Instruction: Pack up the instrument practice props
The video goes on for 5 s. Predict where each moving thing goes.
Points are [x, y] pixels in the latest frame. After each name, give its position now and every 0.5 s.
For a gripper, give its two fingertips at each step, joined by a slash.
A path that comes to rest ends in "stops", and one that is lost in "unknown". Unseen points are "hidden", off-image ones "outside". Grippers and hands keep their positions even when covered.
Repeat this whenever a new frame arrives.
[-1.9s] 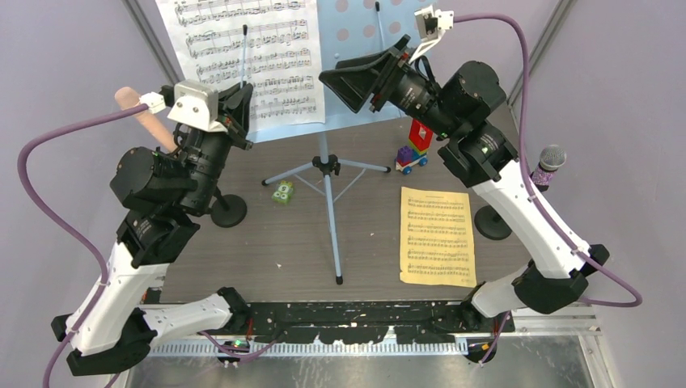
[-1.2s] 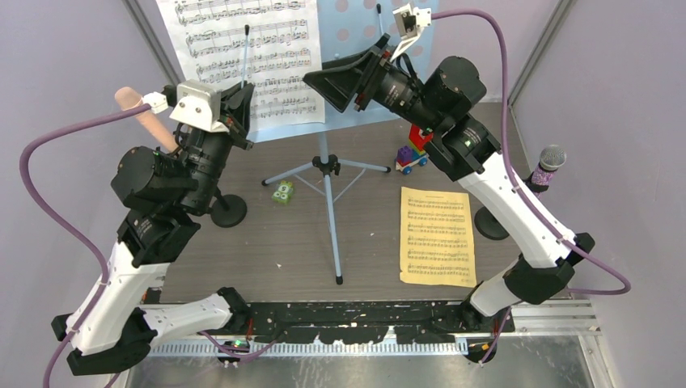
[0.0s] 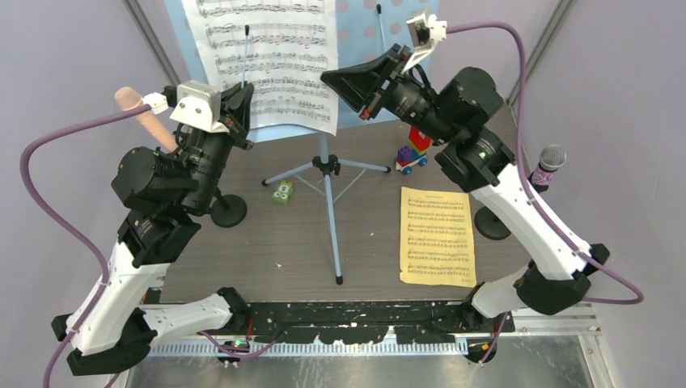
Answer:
white sheet music: [268, 57] [361, 64] [415, 118] [447, 160] [458, 197] [459, 229] [433, 224] [410, 216] [426, 225] [418, 228] [411, 229]
robot's left gripper: [251, 83]/[253, 83] [250, 82]/[252, 83] [248, 79]/[253, 80] [245, 81]/[265, 86] [227, 84]/[252, 90] [219, 86]/[246, 93] [217, 88]/[245, 96] [213, 88]/[243, 97] [208, 90]/[239, 99] [215, 91]/[245, 100] [209, 118]/[236, 126]
robot's right gripper: [324, 74]/[324, 74] [402, 95]/[402, 95] [458, 166]/[458, 166] [471, 200]/[471, 200] [475, 218]/[475, 218] [450, 227]/[450, 227] [426, 223]/[426, 223] [429, 225]/[429, 225] [449, 230]/[450, 230] [453, 225]/[459, 227] [450, 211]/[465, 217]

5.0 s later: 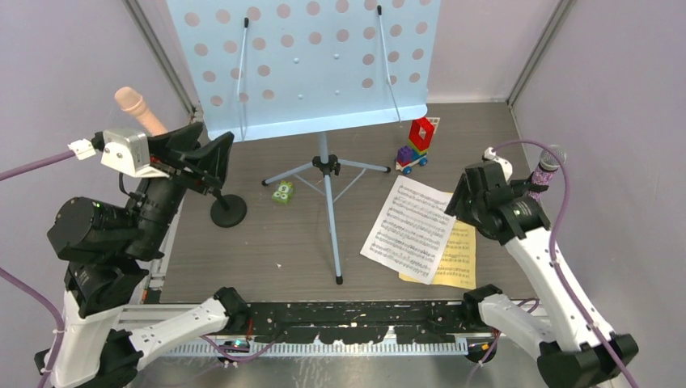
light blue music stand: [311, 81] [311, 81] [311, 81] [311, 81] [311, 81] [311, 81] [311, 81] [316, 81] [315, 88] [322, 89] [323, 89]
robot's left gripper: [208, 121]/[235, 130] [209, 158]/[234, 167] [275, 196]/[302, 208] [304, 171]/[334, 188] [301, 135]/[329, 152] [325, 136]/[336, 146] [332, 140]/[337, 144] [338, 143]/[341, 148] [337, 152]/[341, 157] [343, 153]/[346, 158] [342, 154]/[345, 159]
robot's right gripper: [450, 209]/[465, 215] [445, 197]/[470, 206] [440, 197]/[464, 205] [433, 206]/[454, 214] [427, 211]/[447, 220] [425, 214]/[444, 222] [425, 217]/[441, 224] [413, 211]/[428, 219] [394, 183]/[404, 191] [349, 177]/[356, 172] [347, 172]/[352, 165]

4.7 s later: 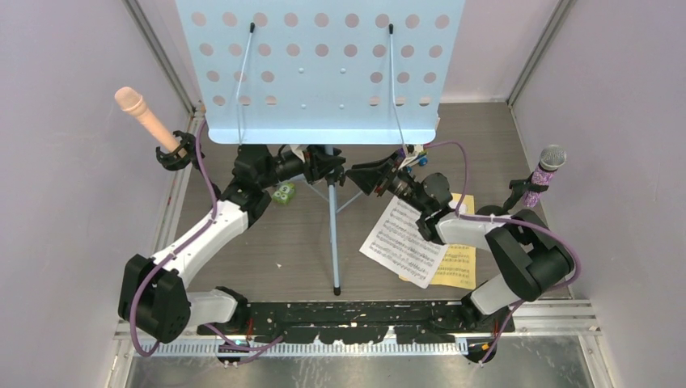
robot's right gripper: [347, 171]/[353, 166] [345, 176]/[350, 169] [340, 178]/[343, 174] [337, 181]/[341, 175] [339, 181]/[341, 178] [341, 177]/[345, 172] [341, 179]/[345, 174] [341, 180]/[342, 177] [339, 183]/[340, 179] [340, 186]/[341, 183] [342, 196]/[343, 184]

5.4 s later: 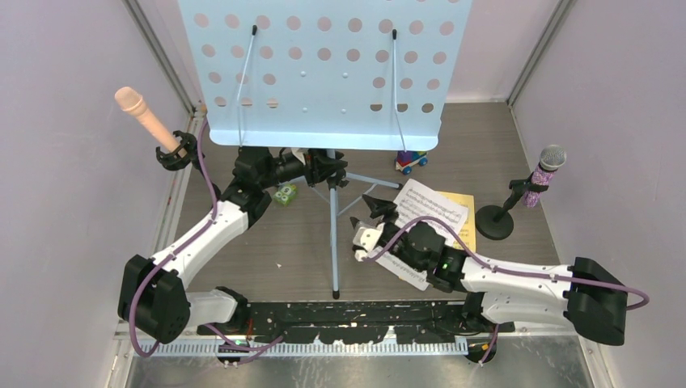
robot's right gripper: [352, 216]/[363, 195] [360, 190]/[381, 191] [360, 182]/[367, 194] [354, 182]/[357, 193] [352, 184]/[353, 191] [350, 183]/[352, 192] [355, 176]/[356, 184] [347, 181]/[347, 187] [345, 183]/[345, 183] stops

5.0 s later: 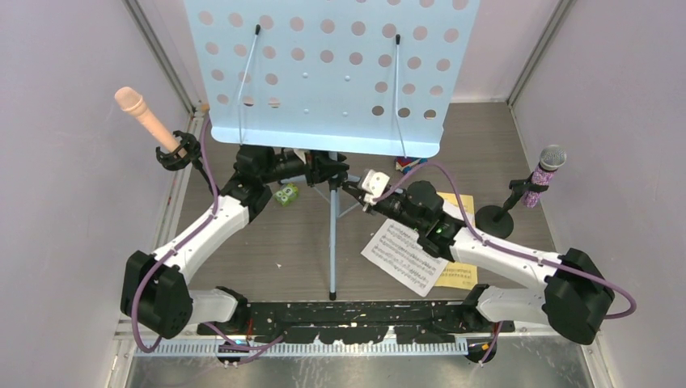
robot's right gripper: [344, 187]/[344, 185] [343, 191]/[343, 189] [346, 194]/[344, 190] [352, 219]/[358, 201] [341, 221]/[360, 209] [325, 227]/[335, 221] [327, 220]/[331, 217] [337, 211]/[354, 202] [360, 183]/[370, 189] [349, 182]/[353, 188] [347, 182]/[347, 182]

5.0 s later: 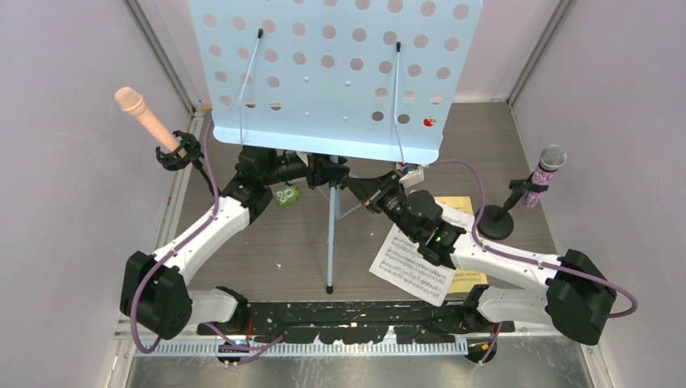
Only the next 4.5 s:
robot's left gripper: [348, 163]/[350, 169] [348, 163]/[350, 169] [349, 164]/[351, 169] [342, 148]/[352, 172] [337, 145]/[352, 174] [327, 156]/[344, 185] [312, 177]/[330, 206] [309, 186]/[328, 214] [311, 193]/[328, 219] [320, 205]/[336, 229]
robot's right gripper: [347, 182]/[347, 182] [346, 181]/[347, 181] [346, 185]/[353, 179] [373, 193]/[384, 186] [372, 198]/[387, 189] [364, 193]/[380, 182] [339, 184]/[352, 171] [345, 180]/[354, 169] [353, 143]/[356, 132] [340, 147]/[340, 131]

